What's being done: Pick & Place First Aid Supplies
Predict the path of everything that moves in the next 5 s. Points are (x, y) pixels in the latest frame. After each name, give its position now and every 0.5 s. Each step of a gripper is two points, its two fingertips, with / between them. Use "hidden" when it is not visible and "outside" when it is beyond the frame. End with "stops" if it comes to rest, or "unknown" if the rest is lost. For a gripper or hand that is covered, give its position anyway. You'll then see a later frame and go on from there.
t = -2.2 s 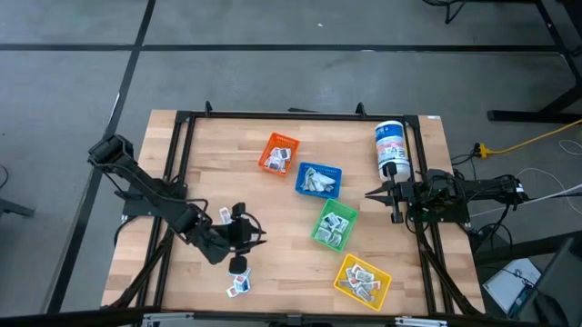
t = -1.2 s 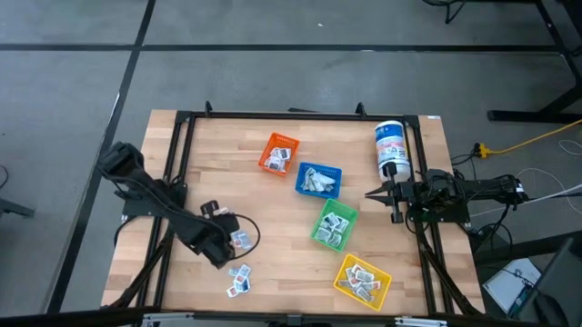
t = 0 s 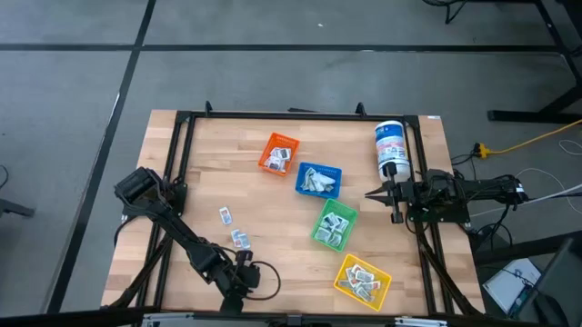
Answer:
small white packet with red mark: hidden hidden hidden hidden (259, 282) (279, 272) (307, 257) (324, 256) (337, 263) (349, 270) (348, 272)
robot's left gripper: (254, 287)/(252, 293) (247, 281)/(245, 287) (237, 281)/(236, 288) (229, 275)/(229, 278) (245, 274)/(245, 274) (281, 265)/(281, 265) (308, 247)/(308, 247) (337, 251)/(337, 251) (357, 264)/(357, 264) (356, 267)/(355, 268) (357, 260)/(355, 266)

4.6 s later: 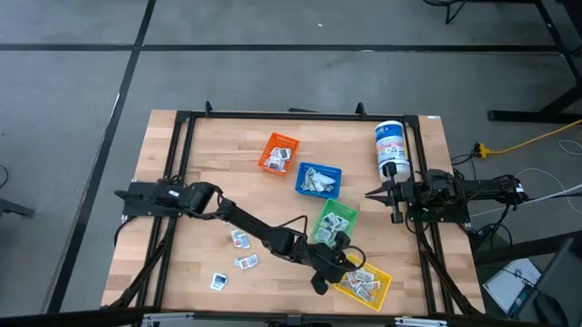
robot's left gripper: (356, 266)/(355, 268) (358, 260)/(355, 267) (347, 256)/(344, 263) (310, 252)/(308, 259) (272, 259)/(271, 266) (232, 266)/(231, 273) (226, 279)/(225, 286) (226, 276)/(225, 282) (224, 279)/(223, 285) (228, 280)/(228, 280) (266, 269)/(266, 269)

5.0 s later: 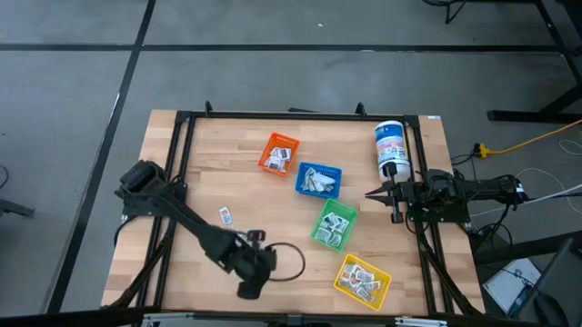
white and blue wipe packet: hidden (305, 261) (331, 238) (333, 222) (337, 217) stops
robot's left gripper: (266, 269)/(266, 269) (310, 258)/(310, 259) (331, 236)/(331, 237) (334, 215)/(334, 215) (340, 214)/(340, 214) (341, 224)/(340, 224) (349, 210)/(348, 212) (344, 199)/(343, 207) (341, 207)/(340, 215) (321, 216)/(320, 224) (286, 220)/(285, 227)

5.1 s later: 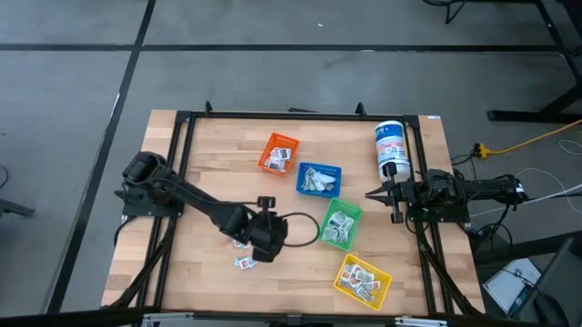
small white and blue packet: (244, 241) hidden hidden hidden hidden hidden (299, 255) (313, 255) (339, 269) (353, 281) (356, 278)
robot's left gripper: (280, 222)/(279, 229) (251, 234)/(251, 241) (242, 232)/(242, 238) (244, 232)/(244, 238) (249, 235)/(249, 236) (273, 245)/(273, 245) (305, 250)/(305, 250) (315, 251)/(315, 251) (339, 265)/(339, 266) (357, 280)/(357, 280) (356, 279)/(356, 280)

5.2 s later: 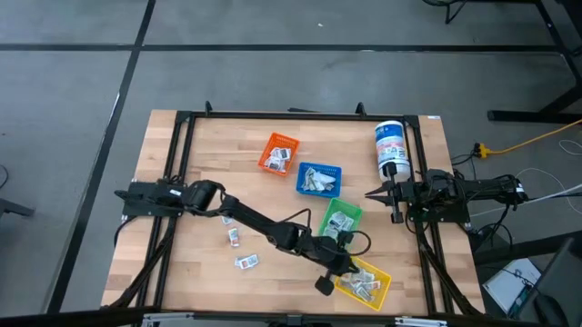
robot's left gripper: (359, 272)/(359, 272) (358, 266)/(357, 269) (349, 267)/(348, 270) (335, 260)/(334, 262) (306, 256)/(306, 259) (263, 255)/(263, 258) (252, 250)/(253, 259) (253, 252)/(255, 262) (257, 252)/(258, 260) (263, 255)/(263, 256) (261, 253)/(261, 260)

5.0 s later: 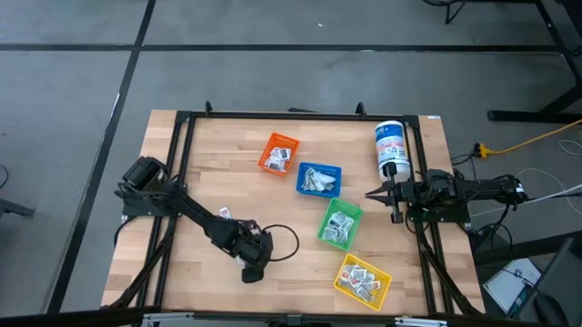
small white packet with red mark: hidden hidden hidden hidden hidden (327, 262) (356, 277) (363, 282) stops
robot's left gripper: (261, 251)/(262, 259) (259, 253)/(260, 263) (259, 255)/(259, 258) (273, 260)/(273, 260) (309, 262)/(309, 262) (326, 261)/(326, 261) (358, 276)/(358, 276) (363, 280)/(363, 281) (364, 275)/(361, 281) (344, 265)/(341, 273) (319, 265)/(316, 271)

